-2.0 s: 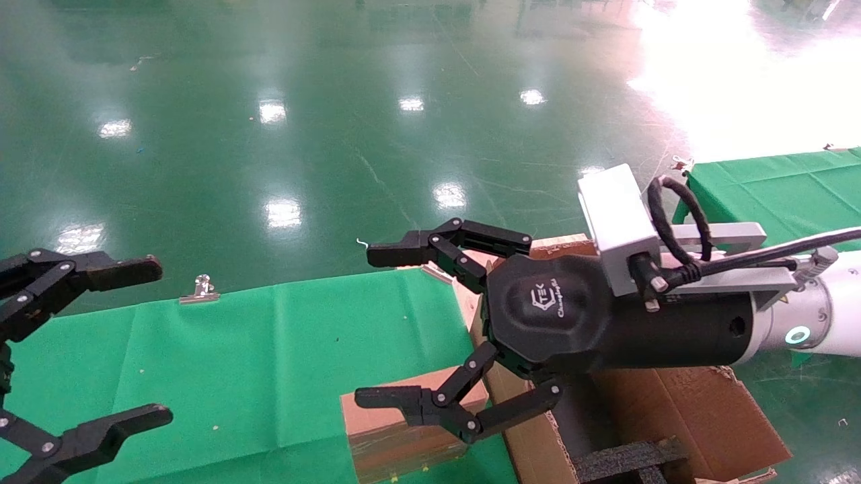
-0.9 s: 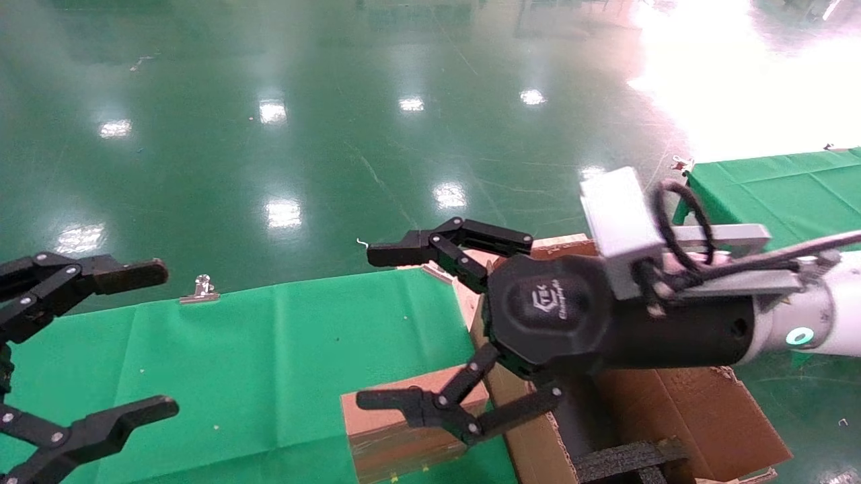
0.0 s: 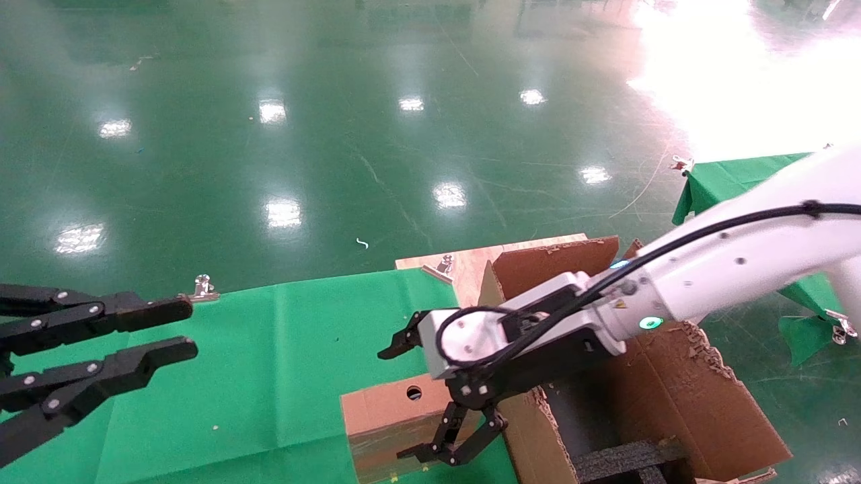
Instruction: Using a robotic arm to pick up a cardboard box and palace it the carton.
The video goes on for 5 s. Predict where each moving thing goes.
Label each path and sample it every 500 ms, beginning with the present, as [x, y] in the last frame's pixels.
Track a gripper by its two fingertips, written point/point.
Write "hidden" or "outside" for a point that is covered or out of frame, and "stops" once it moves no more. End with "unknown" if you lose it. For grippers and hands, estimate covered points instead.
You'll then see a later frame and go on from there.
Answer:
small brown cardboard box: [413, 424] [413, 424] [413, 424] [413, 424] [413, 424] [412, 426] [416, 320] [442, 204] [522, 208] [620, 236] [631, 251]
robot's left gripper: [95, 374]/[90, 325] [98, 354]/[97, 342] [98, 351]/[97, 345] [97, 363]/[94, 334] [88, 393]/[81, 312] [71, 421]/[62, 298] [66, 428]/[57, 295] stops
robot's right gripper: [397, 448]/[381, 370] [420, 436]/[395, 372] [436, 434]/[405, 376] [437, 435]/[407, 379] [430, 430]/[407, 387] [422, 417]/[410, 394] [426, 311]/[419, 292] [442, 207]/[436, 186] [533, 197]/[528, 178] [634, 233]/[630, 214] [652, 256]/[649, 237]

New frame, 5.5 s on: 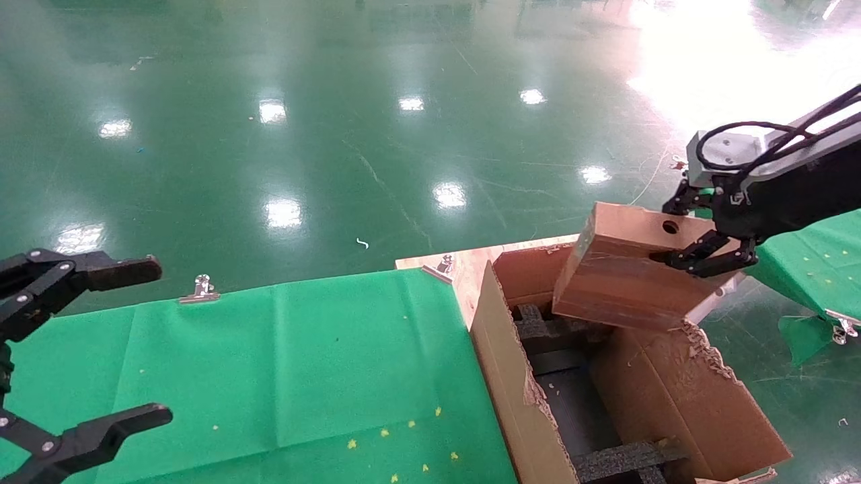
small brown cardboard box: [643, 266] [665, 298] [670, 313] [668, 313] [682, 307] [681, 327] [675, 342] [669, 356] [659, 367] [654, 375] [654, 384]
robot's right gripper: [656, 257]/[655, 240] [665, 273]/[674, 262] [667, 284]/[680, 277] [672, 281]/[685, 274] [682, 285]/[696, 280] [679, 307]/[694, 302] [674, 324]/[688, 320] [667, 341]/[681, 337] [658, 354]/[672, 350] [655, 364]/[667, 360] [654, 380]/[664, 377]

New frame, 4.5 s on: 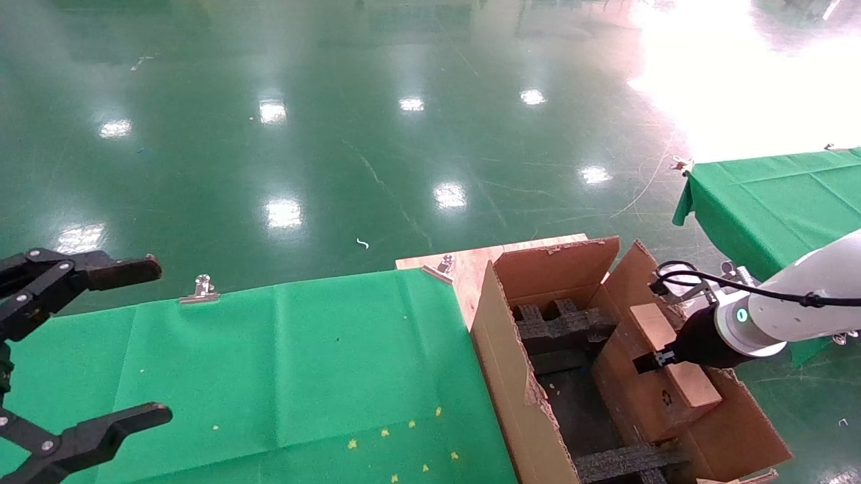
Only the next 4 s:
small brown cardboard box: [654, 375] [654, 384] [650, 391] [647, 393] [633, 393] [616, 393] stops
robot's right gripper: [655, 364]/[667, 360] [654, 380]/[664, 377] [651, 390]/[660, 387] [648, 392]/[659, 388] [644, 392]/[666, 384] [610, 338]/[648, 327] [526, 233]/[569, 227] [475, 195]/[518, 189] [433, 228]/[472, 215]

